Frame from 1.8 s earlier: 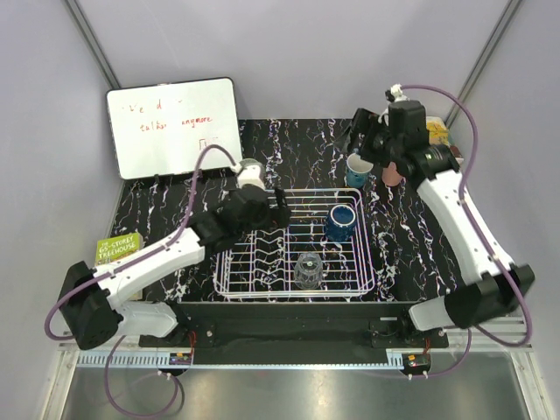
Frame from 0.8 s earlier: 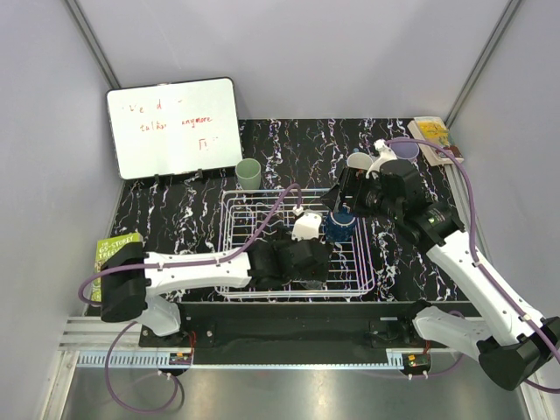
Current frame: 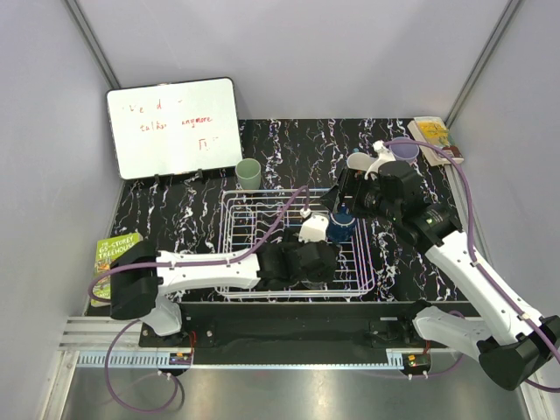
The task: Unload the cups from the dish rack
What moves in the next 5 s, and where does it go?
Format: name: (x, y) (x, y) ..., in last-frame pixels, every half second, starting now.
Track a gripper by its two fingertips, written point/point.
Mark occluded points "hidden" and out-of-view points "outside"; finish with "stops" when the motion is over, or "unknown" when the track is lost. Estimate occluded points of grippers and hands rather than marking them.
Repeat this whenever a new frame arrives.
clear glass: (308, 270) hidden hidden hidden (284, 208) (299, 209) (302, 212) (310, 210) (315, 175) (305, 148) (293, 167)
robot's left gripper: (300, 255)/(331, 265) (303, 261)/(331, 272) (307, 263)/(327, 271) (291, 220)/(313, 227) (269, 206)/(279, 206) (292, 208)/(292, 209) (293, 209)/(292, 211) (306, 213)/(305, 216) (277, 197)/(292, 199) (233, 222)/(259, 212) (219, 226)/(246, 214)
robot's right gripper: (321, 200)/(345, 202) (321, 203)/(345, 205) (321, 203)/(345, 205) (325, 200)/(349, 203) (323, 199)/(344, 201) (317, 206)/(329, 205) (307, 204)/(314, 204) (304, 207)/(305, 207) (317, 188)/(318, 188) (292, 133)/(294, 133) (287, 161)/(289, 161)

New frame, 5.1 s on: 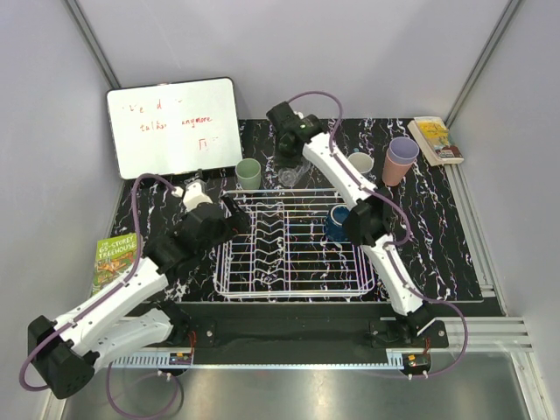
clear glass: (291, 173) (287, 181) stops
robot's left gripper: (221, 228)/(247, 215) (222, 231)/(249, 219) (222, 233)/(249, 221) (222, 233)/(249, 221) (230, 233)/(260, 226) (287, 218)/(318, 224) (314, 212)/(343, 221) (270, 226)/(301, 229) (256, 231)/(288, 232) stops
robot's right gripper: (282, 169)/(283, 169) (276, 183)/(277, 183) (275, 187)/(277, 187) (269, 185)/(289, 183) (277, 155)/(304, 155) (335, 173)/(366, 173) (349, 206)/(380, 206) (332, 229)/(359, 229) (324, 227)/(351, 226) (328, 219)/(356, 218) (330, 214)/(360, 215)

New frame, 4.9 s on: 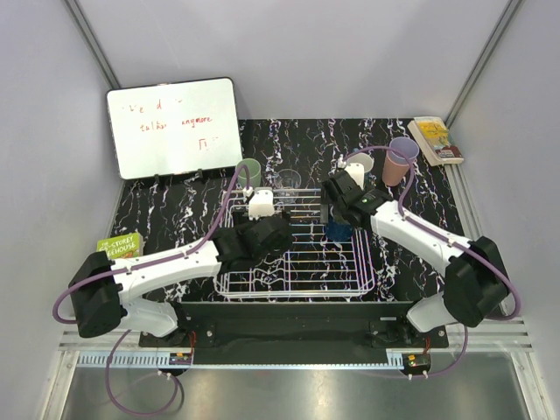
dark blue mug: (340, 223) (339, 223) (336, 222) (337, 226) (336, 224) (326, 221) (314, 221) (308, 216) (304, 208) (304, 212) (309, 212)
robot's left gripper: (254, 231)/(285, 231) (254, 233)/(285, 233) (254, 235)/(285, 235) (254, 236)/(286, 235) (255, 234)/(287, 234) (259, 220)/(285, 216) (277, 205)/(288, 208) (285, 212)/(289, 216) (298, 219)/(299, 223) (309, 221)/(309, 223) (316, 220)/(316, 220)
robot's right gripper: (331, 215)/(360, 215) (327, 215)/(356, 216) (325, 215)/(353, 216) (324, 217)/(351, 219) (331, 213)/(360, 216) (318, 209)/(343, 211) (310, 216)/(327, 219) (312, 206)/(325, 209) (307, 200)/(319, 203) (306, 206)/(317, 209) (313, 204)/(322, 208)

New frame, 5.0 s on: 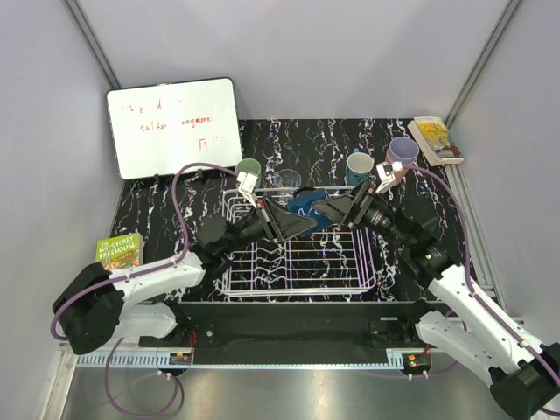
clear glass: (287, 185) hidden hidden (285, 185) (278, 187) (275, 188) (274, 189) (273, 190) (273, 191) (273, 191) hidden
dark blue mug: (310, 212) (308, 200) (311, 175) (313, 154) (308, 166) (307, 176) (306, 180) (304, 183) (302, 186) (302, 186) hidden
robot's left gripper: (317, 219)/(317, 220) (304, 222)/(306, 222) (322, 168)/(325, 168) (317, 163)/(320, 164) (318, 167)/(321, 167) (313, 183)/(316, 184) (312, 189)/(314, 189) (307, 189)/(318, 191) (300, 184)/(327, 189) (304, 146)/(334, 150) (288, 184)/(321, 193)
robot's right gripper: (313, 204)/(324, 207) (342, 183)/(366, 186) (357, 191)/(384, 195) (366, 196)/(395, 199) (364, 196)/(393, 199) (363, 198)/(392, 201) (361, 199)/(390, 203) stops

